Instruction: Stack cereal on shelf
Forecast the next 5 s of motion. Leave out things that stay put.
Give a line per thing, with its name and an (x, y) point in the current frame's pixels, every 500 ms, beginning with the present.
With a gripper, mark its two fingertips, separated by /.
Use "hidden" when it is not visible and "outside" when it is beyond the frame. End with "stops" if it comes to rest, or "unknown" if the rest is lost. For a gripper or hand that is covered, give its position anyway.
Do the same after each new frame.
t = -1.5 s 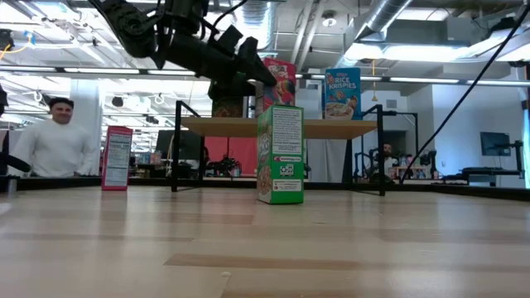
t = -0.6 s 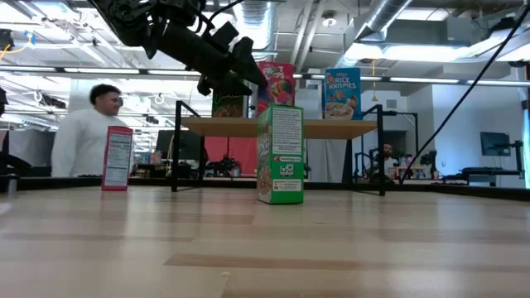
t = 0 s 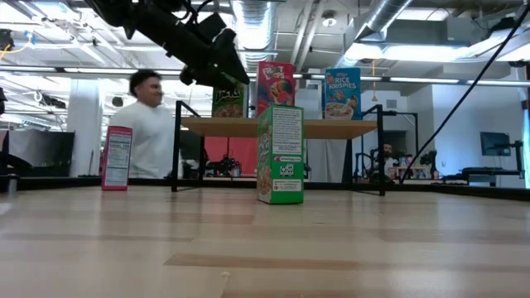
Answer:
robot's left gripper: (237, 87)/(249, 82) (231, 87)/(245, 83) (236, 101)/(253, 97) (239, 97)/(257, 92) (242, 95)/(259, 88) (241, 93)/(258, 87) (245, 80)/(262, 73) (247, 97)/(265, 91) (245, 99)/(264, 93) (247, 74)/(265, 68) (226, 38)/(237, 27)

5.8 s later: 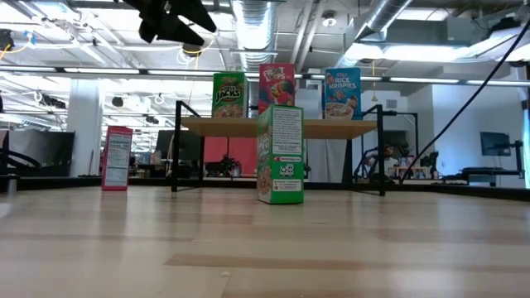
robot's left gripper: (206, 40)/(217, 29) (191, 38)/(200, 26) (188, 43)/(197, 33) stops
robot's right gripper: outside outside/(287, 0) (298, 10)/(302, 22) (367, 27)/(362, 28) (386, 32)/(389, 46) (341, 46)/(347, 60) (287, 64)/(300, 71) (263, 81)/(279, 86) (253, 93)/(271, 95) (259, 99)/(278, 101) (256, 97)/(274, 100)

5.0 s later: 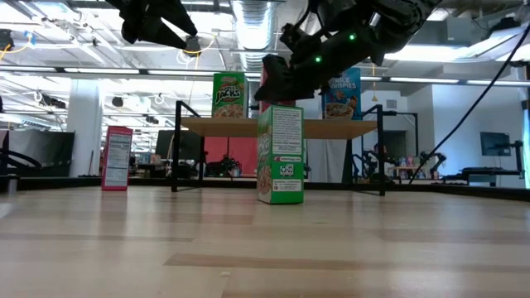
robot's right gripper: (256, 97)/(274, 100) (249, 85)/(267, 91) (250, 84)/(268, 91) (252, 82)/(270, 90) (251, 81)/(269, 89) (246, 58)/(263, 69) (258, 5)/(273, 31) outside/(281, 23) (273, 17)/(296, 51) (274, 65)/(303, 91) (265, 91)/(297, 113)

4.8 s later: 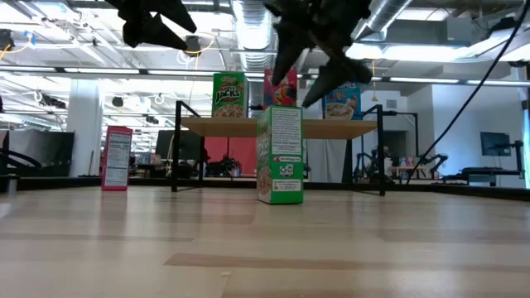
green Apple Jacks box: (280, 155) (266, 154) (266, 155) (269, 155) (271, 155) (271, 155) (267, 155) (263, 154) (259, 154) (239, 125) (215, 75)
robot's left gripper: (189, 45)/(196, 30) (189, 46)/(196, 30) (189, 46)/(196, 30) (189, 46)/(196, 30) (189, 46)/(196, 30) (189, 46)/(196, 31) (189, 46)/(196, 31) (188, 47)/(195, 32) (189, 46)/(196, 31) (193, 48)/(197, 24) (200, 28)/outside
robot's right gripper: (272, 84)/(303, 106) (264, 103)/(297, 124) (264, 100)/(297, 122) (258, 95)/(290, 118) (257, 98)/(290, 121) (256, 95)/(290, 118) (253, 106)/(288, 127) (250, 118)/(284, 136) (256, 121)/(279, 133) (241, 97)/(263, 113) (219, 37)/(236, 58)

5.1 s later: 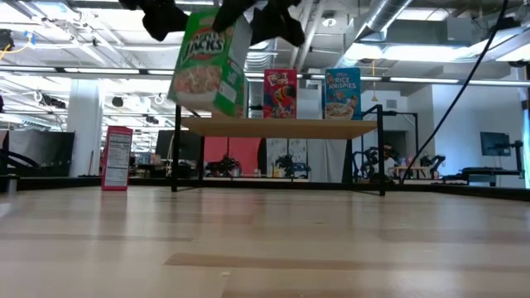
green Apple Jacks box: (210, 64) (199, 24) (195, 19) (190, 16) (190, 16) (188, 18) (203, 22) (214, 45) (221, 76) (224, 89) (224, 89)
robot's left gripper: (200, 26)/outside (199, 22)/outside (200, 9)/outside (197, 4)/outside (196, 2)/outside (195, 2)/outside (202, 2)/outside (212, 33)/(211, 23) (213, 69)/(213, 61) (217, 80)/(219, 74) (216, 82)/(218, 76)
robot's right gripper: (219, 27)/(235, 49) outside/(225, 14) outside/(221, 11) outside/(219, 8) outside/(218, 7) outside/(219, 11) outside outside outside outside outside

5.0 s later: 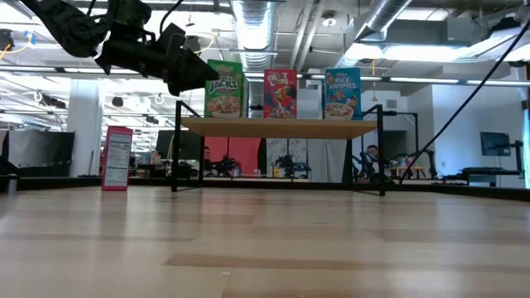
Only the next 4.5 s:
robot's left gripper: (216, 82)/(218, 76) (215, 84)/(218, 77) (213, 89)/(218, 79) (214, 88)/(218, 76) (215, 87)/(218, 76) (211, 88)/(218, 73) (199, 79)/(206, 64) (200, 95)/(211, 84) (200, 93)/(210, 82) (196, 57)/(197, 37)

